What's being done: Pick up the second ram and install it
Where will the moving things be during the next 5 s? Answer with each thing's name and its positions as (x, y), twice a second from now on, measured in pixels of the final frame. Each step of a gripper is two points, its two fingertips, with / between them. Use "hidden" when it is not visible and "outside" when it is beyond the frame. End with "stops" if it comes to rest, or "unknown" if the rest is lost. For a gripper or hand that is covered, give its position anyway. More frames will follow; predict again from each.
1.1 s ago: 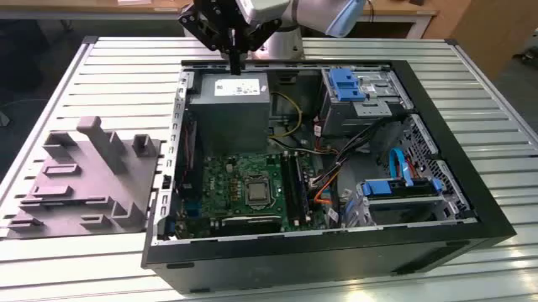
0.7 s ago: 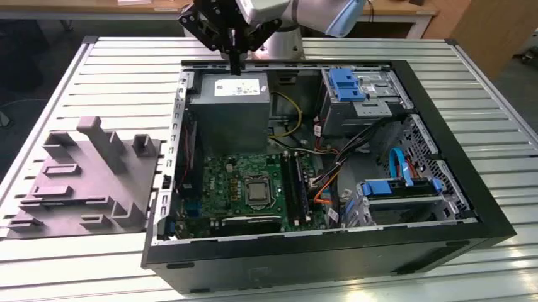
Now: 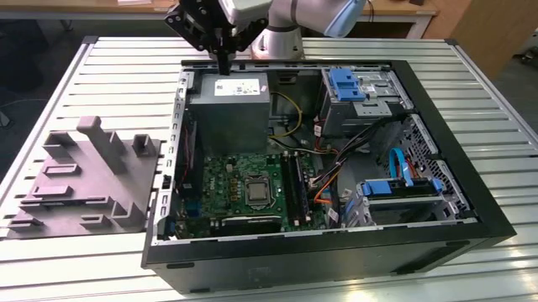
gripper: (227, 77)/(227, 77) (217, 77)/(217, 77) (207, 78)/(207, 78) (198, 78)/(197, 78) (188, 78)/(188, 78) (178, 79)/(178, 79) (169, 79)/(169, 79) (160, 80)/(160, 80) (150, 80)/(150, 80) (139, 80)/(139, 80) (128, 81)/(127, 81)

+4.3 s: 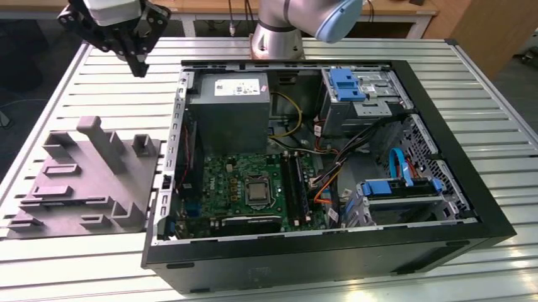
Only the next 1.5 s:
gripper: (144, 80)/(144, 80) (132, 81)/(132, 81) (121, 81)/(121, 81) (109, 81)/(109, 81)

